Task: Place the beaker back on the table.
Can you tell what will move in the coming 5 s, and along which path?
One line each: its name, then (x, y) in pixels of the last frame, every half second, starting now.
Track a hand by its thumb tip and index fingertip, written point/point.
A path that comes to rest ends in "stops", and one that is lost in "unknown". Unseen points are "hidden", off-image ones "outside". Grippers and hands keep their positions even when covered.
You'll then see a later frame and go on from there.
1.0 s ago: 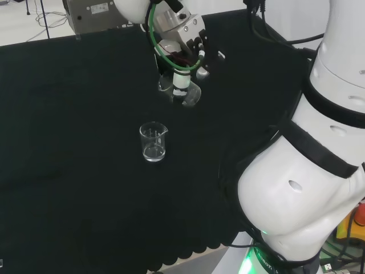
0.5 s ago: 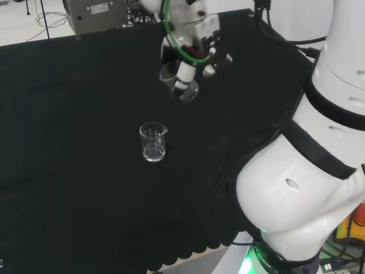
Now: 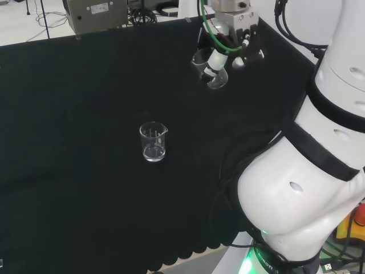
clear glass beaker: (209, 68) (182, 90) (168, 93) (163, 98) (164, 99) (166, 102) stops
five-fingered robot hand: (205, 79)/(202, 56) (179, 98)/(176, 78) (164, 102)/(164, 82) (160, 106)/(161, 87) (160, 107)/(162, 89) (161, 109)/(164, 91) (161, 110)/(164, 92) (161, 111)/(164, 93) (161, 110)/(163, 92) (163, 109)/(161, 86) (163, 107)/(159, 82)

